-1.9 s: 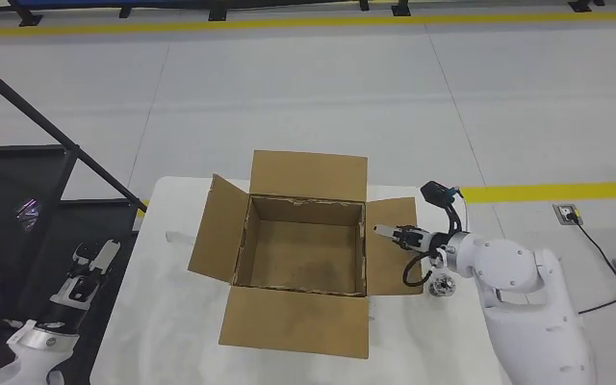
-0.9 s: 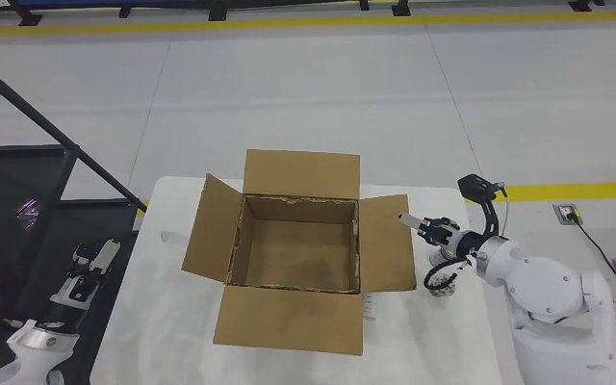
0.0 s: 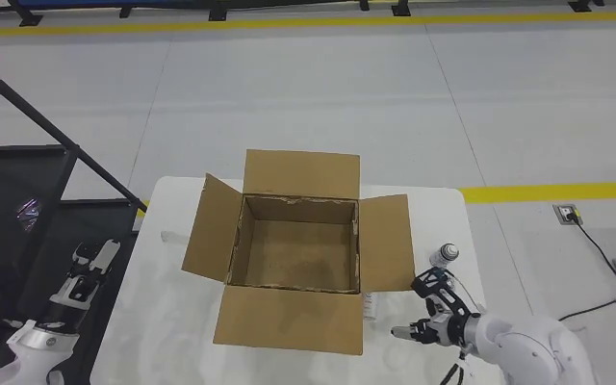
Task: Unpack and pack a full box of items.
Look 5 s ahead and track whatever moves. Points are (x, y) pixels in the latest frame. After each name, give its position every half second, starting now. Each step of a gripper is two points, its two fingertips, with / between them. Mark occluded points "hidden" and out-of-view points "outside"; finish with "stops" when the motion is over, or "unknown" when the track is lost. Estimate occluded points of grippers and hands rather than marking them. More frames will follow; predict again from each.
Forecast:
white spray bottle: (369, 298) (369, 298) (369, 298) (369, 298) (369, 298) (368, 298) (368, 297) (387, 291) (423, 283) (443, 255) (354, 233)
robot's right gripper: (391, 334)/(431, 307) (383, 324)/(426, 303) (372, 315)/(421, 299) (359, 327)/(411, 311) (358, 326)/(409, 311) (348, 322)/(398, 309) (357, 314)/(385, 307) (381, 307)/(394, 305) (416, 304)/(430, 304) (458, 281)/(472, 282) (351, 250)/(366, 241)

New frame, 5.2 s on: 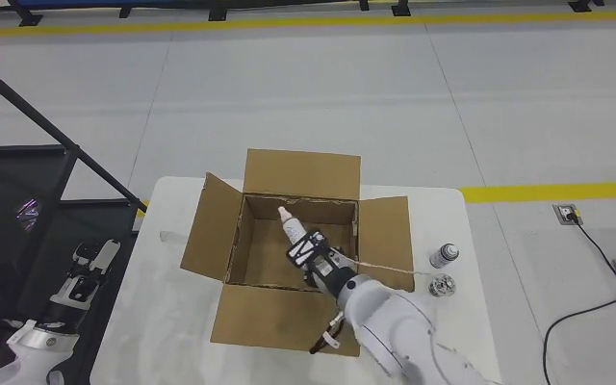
white spray bottle: (294, 229) (291, 233) (289, 237) (288, 240) stops
round patterned jar: (442, 286) (442, 286) (442, 286) (442, 286) (442, 286) (442, 286) (442, 286) (442, 286) (442, 286) (442, 286) (415, 270)
robot's right gripper: (299, 254)/(311, 244) (276, 255)/(286, 244) (283, 247)/(293, 238) (288, 250)/(297, 241) (281, 256)/(308, 230) (278, 257)/(325, 221) (286, 251)/(337, 216) (422, 260)/(483, 256) (433, 288)/(481, 286) (421, 285)/(468, 284) (436, 277)/(456, 277)

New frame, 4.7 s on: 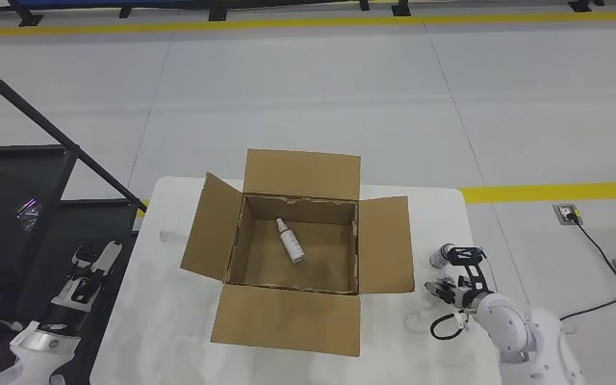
round patterned jar: (442, 286) (397, 260) (353, 234) (328, 228) (315, 235) (310, 240) stops
small silver can: (444, 256) (444, 256) (444, 256) (444, 256) (444, 256) (444, 256) (444, 256) (444, 256) (444, 256) (449, 244) (425, 242)
robot's right gripper: (424, 285)/(463, 285) (457, 262)/(480, 263) (389, 228)/(416, 218) (289, 233)/(308, 218) (302, 238)/(320, 227) (291, 243)/(325, 222) (299, 242)/(352, 210) (444, 230)/(512, 241) (424, 252)/(476, 254) (440, 243)/(455, 244) (425, 198)/(442, 196)

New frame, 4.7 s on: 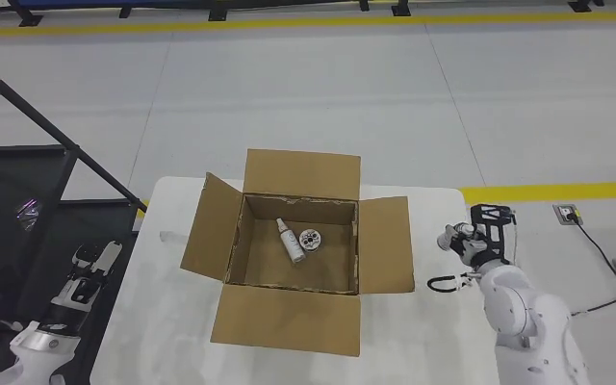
small silver can: (453, 237) (406, 245) (359, 253) (322, 260) (322, 261) (322, 262) (322, 262) (322, 262) (322, 262) hidden hidden
robot's left gripper: (96, 248)/(116, 245) (96, 248)/(116, 245) (96, 248)/(116, 245) (95, 249)/(116, 245) (92, 248)/(116, 245) (145, 248)/(183, 257) (192, 252)/(228, 271) (221, 261)/(259, 286) (233, 264)/(271, 284) (231, 256)/(269, 266) (222, 252)/(259, 263)
robot's right gripper: (449, 227)/(464, 228) (359, 207)/(376, 200) (311, 246)/(323, 236) (306, 258)/(327, 242) (296, 256)/(334, 229) (318, 240)/(372, 215) (382, 231)/(411, 220) (400, 226)/(416, 237) (360, 251)/(358, 245) (306, 243)/(322, 243) (303, 242)/(320, 244)

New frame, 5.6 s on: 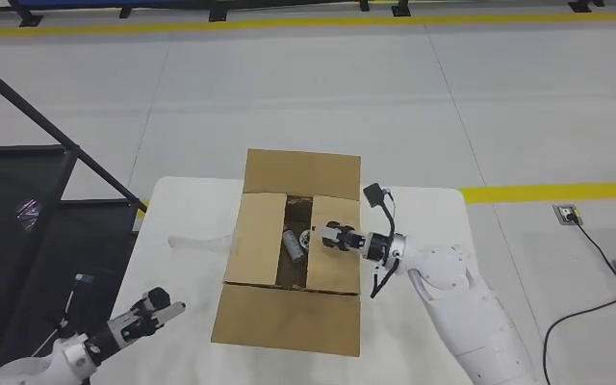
robot's left gripper: (165, 295)/(183, 306) (210, 325)/(220, 333) (218, 319)/(218, 327) (220, 310)/(218, 318) (214, 279)/(217, 277) (220, 267)/(234, 267) (226, 259)/(250, 263) (228, 250)/(254, 254) (153, 246)/(171, 239) (149, 252)/(165, 243) (207, 278)/(211, 250)
robot's right gripper: (314, 228)/(326, 231) (358, 173)/(363, 188) (355, 159)/(366, 182) (372, 158)/(360, 181) (374, 172)/(355, 187) (356, 189)/(349, 201) (336, 193)/(342, 215) (329, 209)/(336, 232) (337, 213)/(341, 235) stops

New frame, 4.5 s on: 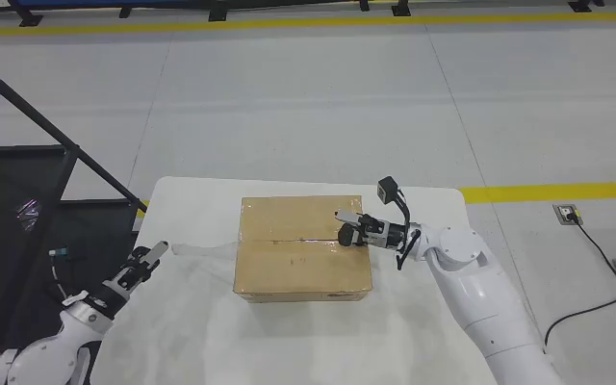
clear tape strip: (204, 251) (204, 251) (203, 250) (192, 247) (170, 240) (165, 225) (185, 210) (208, 200) (201, 235) (205, 242) (206, 245)
robot's left gripper: (149, 252)/(165, 243) (207, 278)/(211, 250) (220, 257)/(212, 226) (203, 244)/(187, 217) (178, 238)/(160, 217) (178, 227)/(160, 212) (199, 220)/(195, 205) (212, 214)/(215, 194) (200, 242)/(200, 216) (216, 261)/(217, 235) (228, 249)/(223, 219)
robot's right gripper: (337, 212)/(341, 234) (337, 212)/(341, 234) (337, 212)/(341, 234) (336, 213)/(340, 235) (336, 213)/(339, 234) (339, 214)/(342, 236) (349, 216)/(348, 237) (354, 219)/(353, 239) (355, 217)/(353, 238) (351, 214)/(350, 236) (348, 214)/(348, 236)

